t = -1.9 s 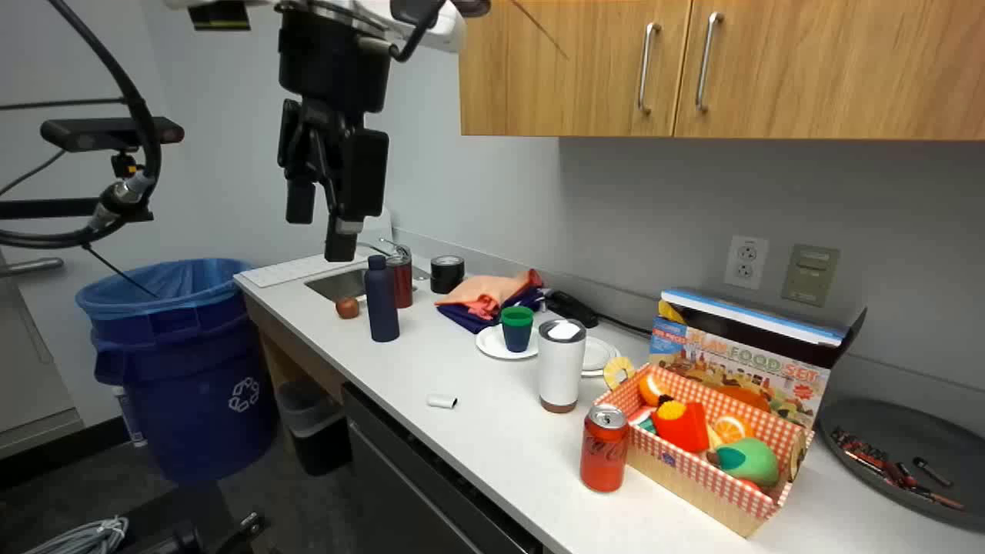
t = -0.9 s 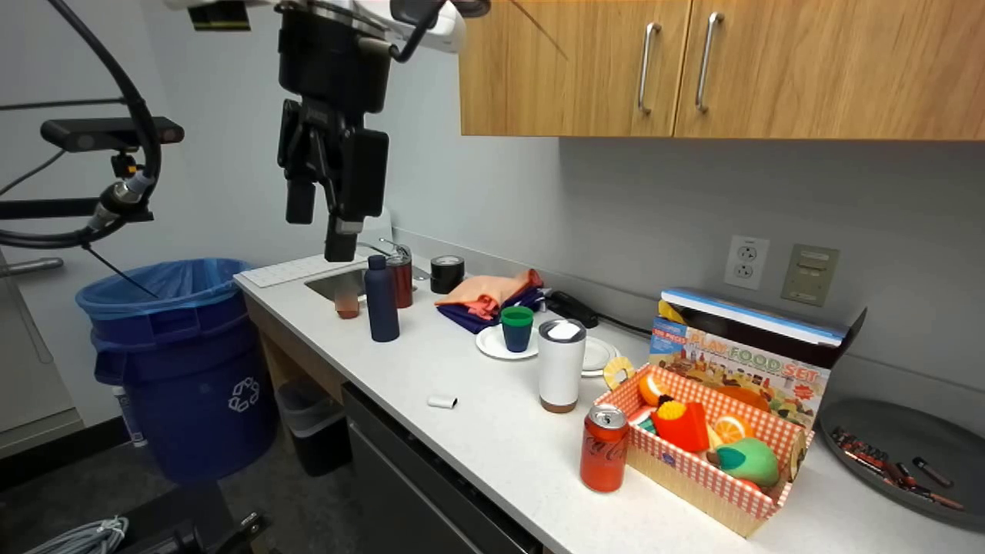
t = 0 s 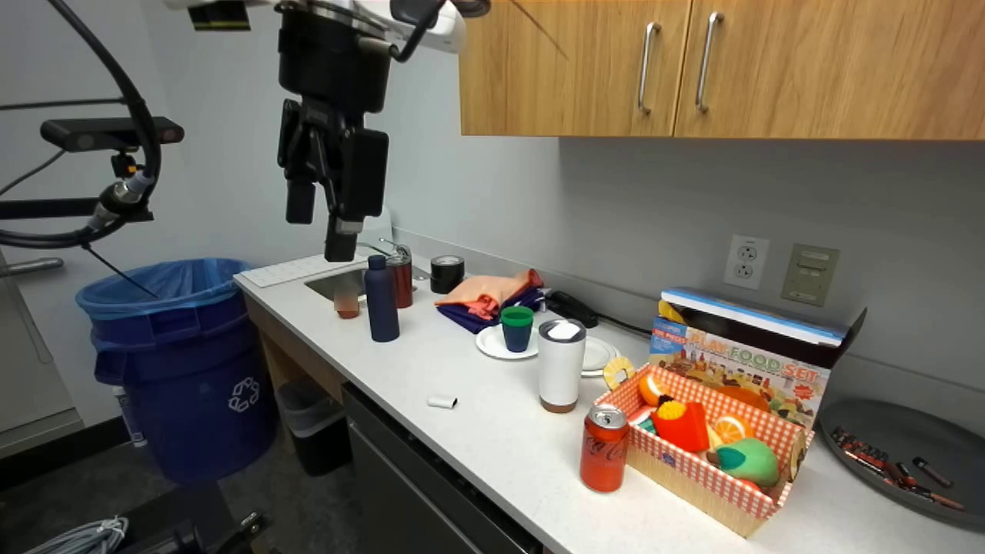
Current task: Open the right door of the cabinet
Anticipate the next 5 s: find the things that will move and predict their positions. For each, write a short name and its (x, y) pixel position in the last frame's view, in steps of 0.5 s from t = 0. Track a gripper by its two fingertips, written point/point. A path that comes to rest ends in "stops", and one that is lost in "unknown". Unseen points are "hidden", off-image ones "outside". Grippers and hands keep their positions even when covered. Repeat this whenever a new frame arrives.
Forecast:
gripper: (338, 258)/(302, 225) (338, 258)/(302, 225) (412, 159)/(373, 153) (444, 128)/(408, 128) (495, 72)/(455, 84) outside/(538, 9) (655, 15)/(596, 41) (671, 12)/(611, 36) (719, 19)/(656, 41) (738, 29)/(675, 48) (779, 32)/(713, 50)

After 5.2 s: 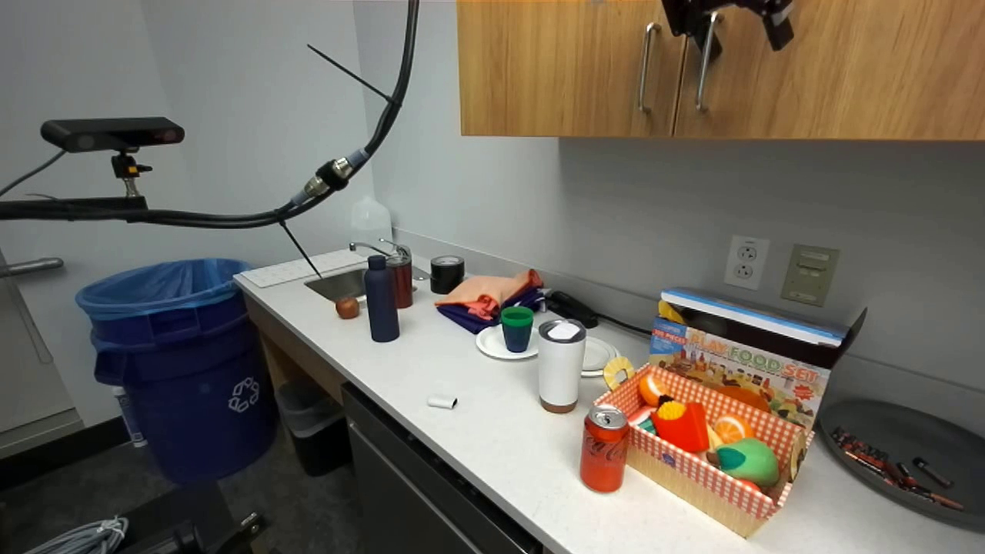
gripper: (782, 43)/(719, 58) (780, 29)/(726, 56) (770, 18)/(718, 50) (762, 15)/(710, 47) (758, 8)/(703, 40) outside/(702, 29) outside/(711, 17) outside/(727, 6) outside/(734, 1) outside/(733, 1) outside/(727, 5)

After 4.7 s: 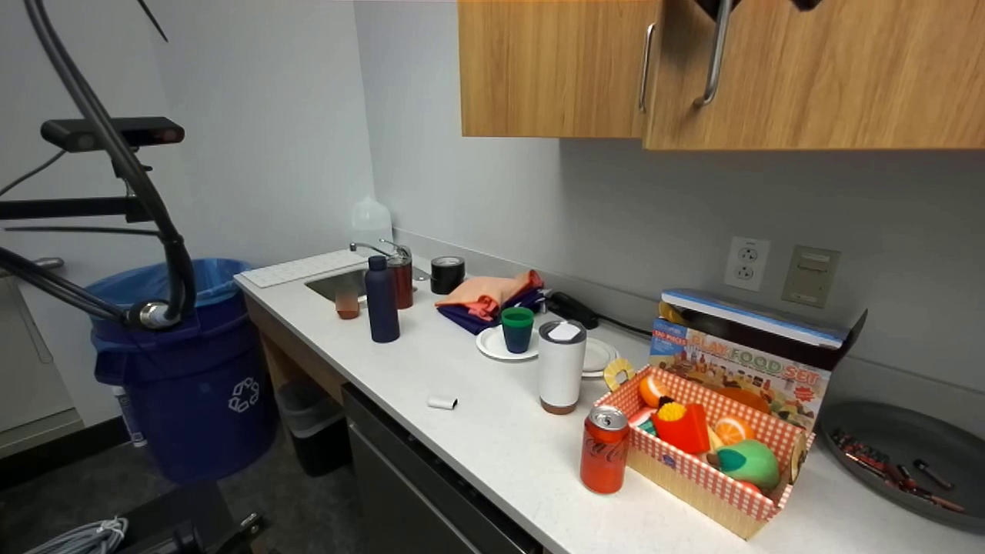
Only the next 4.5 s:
gripper: outside/(727, 5) outside/(732, 4) outside outside outside outside stops

